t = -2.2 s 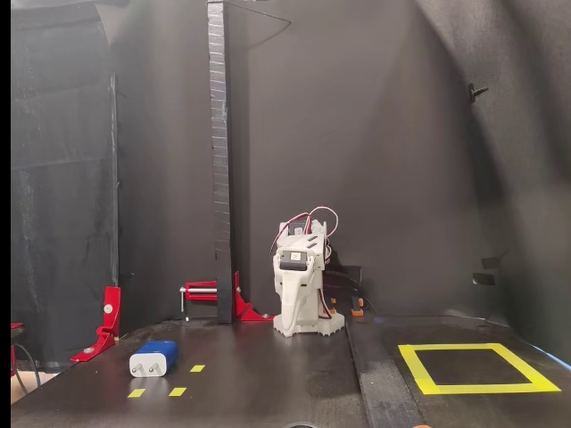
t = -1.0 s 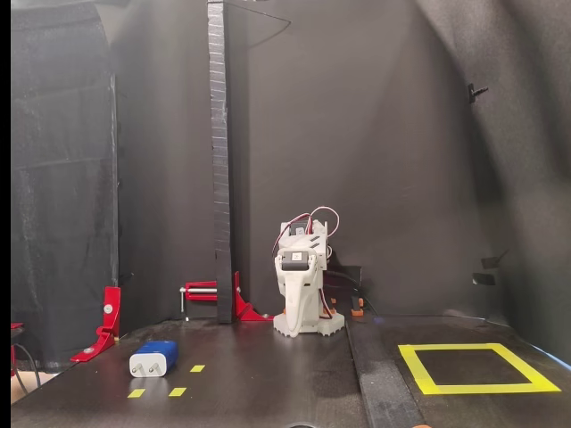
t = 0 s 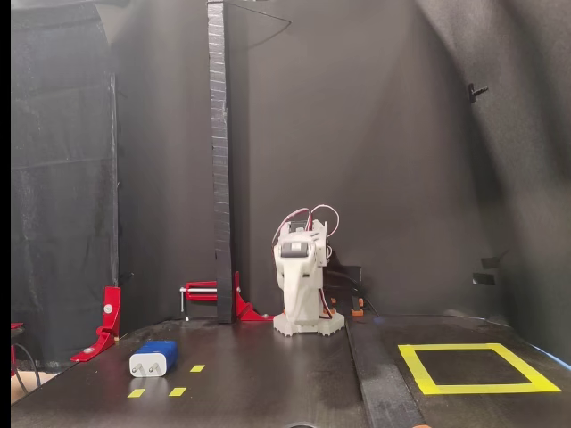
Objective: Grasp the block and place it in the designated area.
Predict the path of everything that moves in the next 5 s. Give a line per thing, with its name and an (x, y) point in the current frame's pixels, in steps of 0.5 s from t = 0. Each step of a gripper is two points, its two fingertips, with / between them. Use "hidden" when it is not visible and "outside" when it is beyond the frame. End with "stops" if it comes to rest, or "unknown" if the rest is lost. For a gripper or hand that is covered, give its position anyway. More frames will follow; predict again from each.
gripper: (291, 318)/(291, 318) (286, 256)/(286, 256) (285, 229)/(285, 229) (267, 238)/(267, 238) (189, 244)/(189, 244) (161, 246)/(161, 246) (154, 239)/(154, 239) (113, 242)/(113, 242) (103, 281)/(103, 281) (128, 303)/(128, 303) (143, 306)/(143, 306)

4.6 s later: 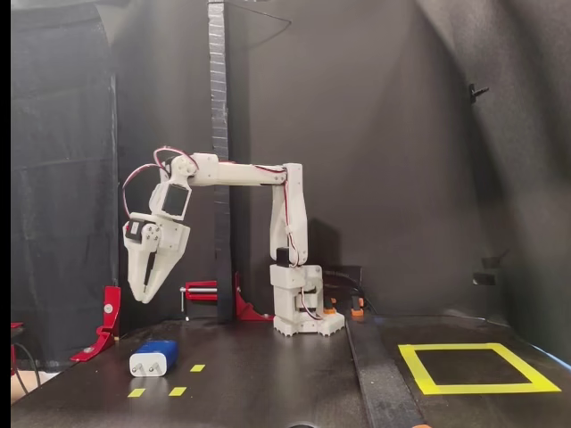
gripper: (134, 304)/(134, 304) (144, 307)/(144, 307) (140, 307)/(140, 307) (135, 308)/(135, 308) (140, 311)/(140, 311) (140, 311)/(147, 312) (127, 310)/(165, 316) (129, 309)/(174, 315) (126, 333)/(171, 338) (127, 361)/(174, 363) (131, 371)/(178, 371)

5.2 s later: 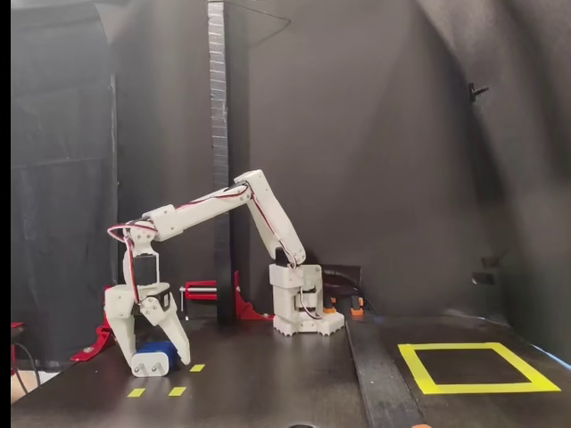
blue and white charger block: (155, 358) (153, 359) (150, 359) (157, 336) (159, 306) (174, 295) (196, 306) (281, 314) (379, 309) (409, 306) (438, 304)
gripper: (129, 374)/(176, 375) (130, 378)/(164, 379) (130, 379)/(164, 380) (136, 350)/(169, 349) (140, 314)/(173, 316) (147, 305)/(180, 306) (176, 322)/(211, 324) (260, 332)/(300, 334) (365, 325)/(406, 326) (412, 314)/(451, 314) (422, 310)/(459, 310)

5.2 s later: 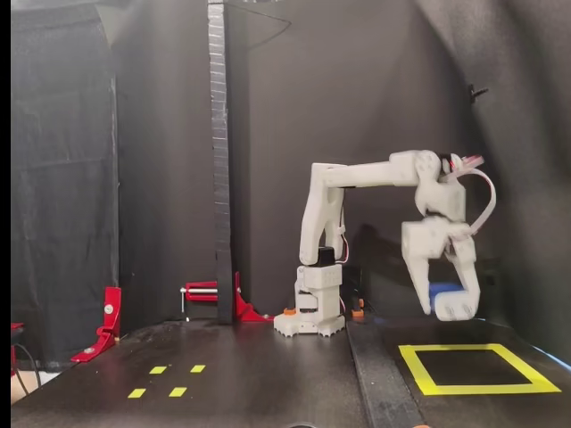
blue and white charger block: (452, 302) (458, 340) (460, 352) stops
gripper: (430, 315)/(467, 314) (437, 359)/(472, 361) (436, 370)/(471, 373) (434, 370)/(471, 373) (432, 366)/(489, 371) (433, 353)/(492, 356) (426, 305)/(485, 305) (424, 301)/(482, 300) (426, 305)/(438, 305) (438, 306)/(438, 306) (443, 308)/(443, 308)

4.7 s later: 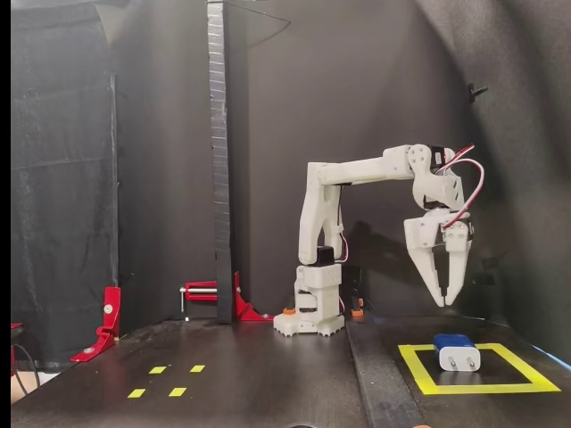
gripper: (445, 307)/(445, 307) (440, 308)/(440, 308) (407, 321)/(407, 321) (300, 338)/(300, 338) (275, 338)/(275, 338) (264, 286)/(264, 286) (275, 263)/(275, 263) (289, 290)/(289, 290) (294, 325)/(294, 325) (298, 337)/(298, 337) (298, 337)/(298, 337)

